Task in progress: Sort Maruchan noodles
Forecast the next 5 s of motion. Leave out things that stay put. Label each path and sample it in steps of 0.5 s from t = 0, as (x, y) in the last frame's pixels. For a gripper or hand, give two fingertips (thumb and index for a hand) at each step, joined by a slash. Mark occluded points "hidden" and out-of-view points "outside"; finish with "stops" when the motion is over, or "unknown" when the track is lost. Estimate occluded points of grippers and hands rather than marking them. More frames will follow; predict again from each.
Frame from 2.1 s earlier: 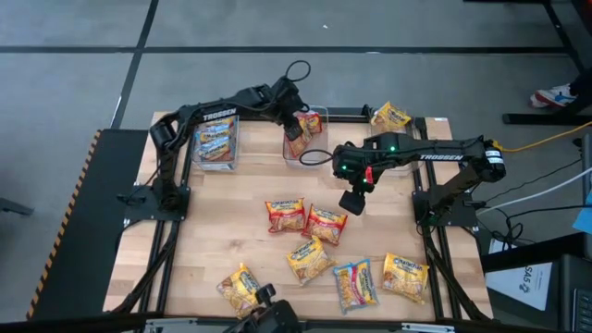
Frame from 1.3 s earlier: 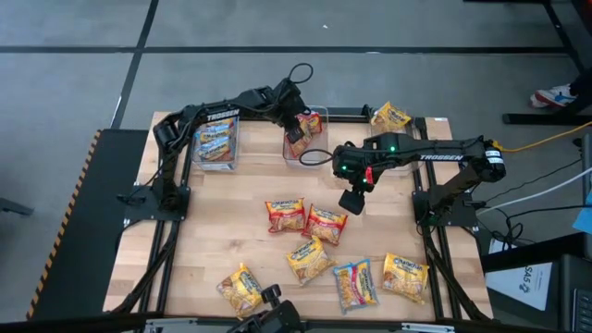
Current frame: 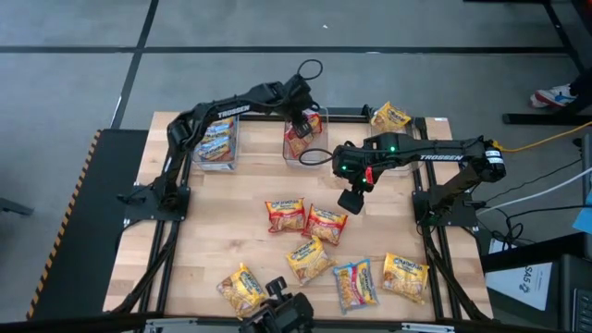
red noodle packet: (300, 137) (302, 133) (304, 130) (308, 120) (313, 115) (316, 117) (318, 120) (320, 123) (322, 125) (318, 129) (312, 133)
human hand: outside outside outside (282, 314)/(284, 327) (286, 316)/(287, 327) (290, 316)/(291, 328) (292, 316)/(294, 328) (289, 314)/(292, 327) (282, 309)/(289, 321) (267, 314)/(275, 323) (249, 321)/(258, 327)
robot's left gripper: (302, 117)/(305, 122) (297, 122)/(299, 127) (303, 126)/(303, 126) (317, 106)/(317, 106) (318, 102)/(318, 102) (324, 107)/(324, 107) (324, 109)/(324, 109) (321, 114)/(321, 114) (317, 113)/(318, 116) (308, 111)/(310, 117) (287, 104)/(289, 110)

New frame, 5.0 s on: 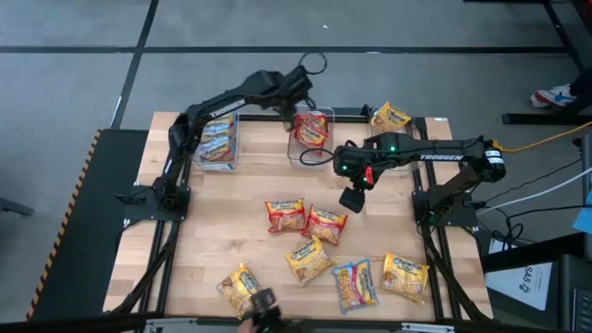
yellow noodle packet: (405, 277) (405, 277) (405, 277) (405, 277) (405, 277) (405, 278) (405, 280) (402, 279) (385, 260) (366, 202) (375, 142)
robot's left gripper: (287, 104)/(289, 110) (270, 153)/(272, 159) (235, 206)/(237, 212) (235, 232)/(236, 238) (231, 236)/(233, 242) (232, 235)/(233, 241) (232, 235)/(234, 241) (233, 234)/(234, 240) (234, 232)/(235, 238) stops
robot's right gripper: (349, 202)/(355, 190) (372, 209)/(378, 196) (398, 230)/(407, 219) (375, 253)/(385, 244) (389, 262)/(399, 253) (386, 263)/(397, 255) (386, 267)/(394, 261) (391, 265)/(391, 265) (371, 242)/(371, 242) (355, 202)/(355, 202) (377, 131)/(377, 131)

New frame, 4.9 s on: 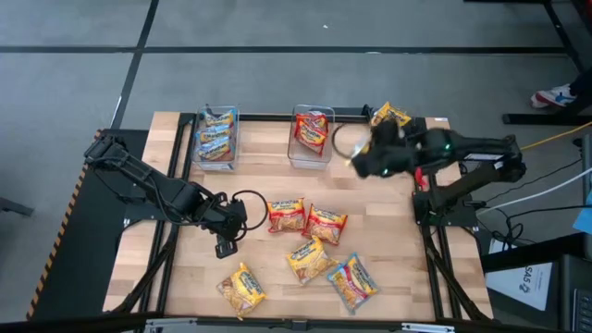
yellow noodle packet: (371, 145) (391, 130) (400, 129) (407, 131) (403, 131) (397, 131) (388, 135) stops
robot's left gripper: (235, 229)/(237, 236) (235, 229)/(237, 236) (236, 229)/(237, 236) (237, 230)/(238, 236) (236, 230)/(238, 236) (236, 230)/(238, 236) (236, 230)/(238, 236) (237, 230)/(238, 236) (237, 230)/(238, 236) (239, 268)/(241, 275) (236, 282)/(240, 289)
robot's right gripper: (369, 143)/(369, 143) (399, 112)/(399, 112) (398, 115)/(398, 115) (408, 119)/(408, 119) (401, 116)/(403, 116) (397, 118)/(405, 116) (375, 115)/(386, 112) (343, 171)/(347, 170) (334, 236)/(339, 230) (341, 258)/(346, 251) (352, 275)/(356, 267)

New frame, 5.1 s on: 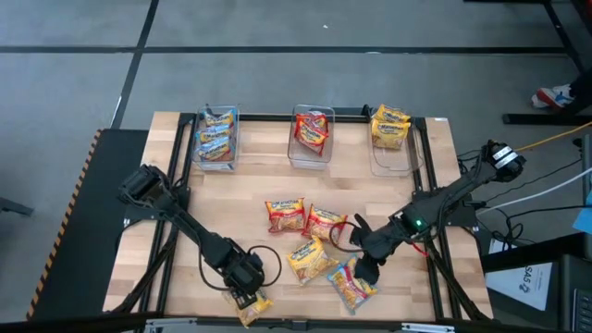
yellow noodle packet: (247, 300) (259, 277) (270, 253) (280, 248) (289, 243) (295, 236) (295, 228) (329, 169) (374, 127) (388, 125) (388, 126)
robot's left gripper: (237, 283)/(240, 290) (243, 276)/(243, 276) (259, 254)/(259, 254) (278, 239)/(278, 239) (282, 240)/(282, 240) (292, 241)/(292, 241) (278, 227)/(279, 229) (251, 222)/(253, 225) stops
robot's right gripper: (355, 278)/(358, 270) (364, 289)/(366, 280) (355, 273)/(358, 264) (319, 246)/(321, 236) (311, 237)/(310, 227) (310, 237)/(310, 231) (310, 236)/(310, 236) (334, 165)/(334, 165) (394, 134)/(394, 134) (405, 132)/(405, 132) (401, 133)/(401, 133)

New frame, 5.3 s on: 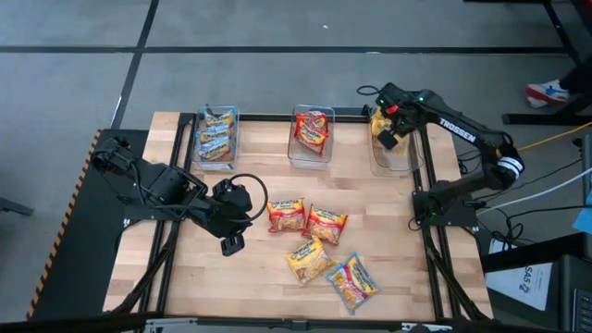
yellow noodle packet: (388, 127) (388, 128) (391, 148) (392, 155) (392, 155) (392, 155) (393, 155) (393, 154) (392, 150) (391, 143) (391, 138)
robot's right gripper: (401, 129)/(401, 129) (400, 121)/(400, 121) (401, 120)/(408, 115) (353, 156)/(357, 154) (379, 159)/(387, 155) (387, 154)/(395, 153) (382, 157)/(391, 157) (384, 155)/(384, 155) (389, 149)/(389, 149) (403, 128)/(403, 128) (401, 125)/(401, 125)

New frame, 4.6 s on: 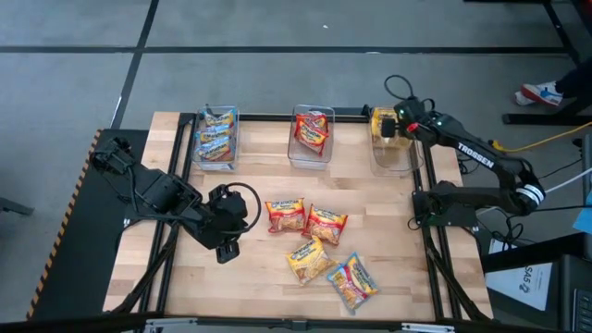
yellow noodle packet: (391, 142) (391, 138) (392, 138) (393, 144) (393, 152) stops
robot's left gripper: (248, 226)/(248, 230) (248, 226)/(248, 231) (247, 226)/(248, 231) (247, 227)/(248, 231) (247, 227)/(248, 231) (247, 227)/(248, 231) (247, 227)/(248, 231) (259, 237)/(260, 241) (266, 206)/(270, 209) (265, 201)/(272, 204) (275, 214)/(279, 216)
robot's right gripper: (403, 126)/(403, 126) (401, 126)/(401, 126) (399, 129)/(399, 130) (396, 132)/(397, 132) (393, 130)/(399, 131) (353, 127)/(356, 128) (335, 209)/(338, 207) (328, 251)/(329, 247) (326, 258)/(325, 254) stops

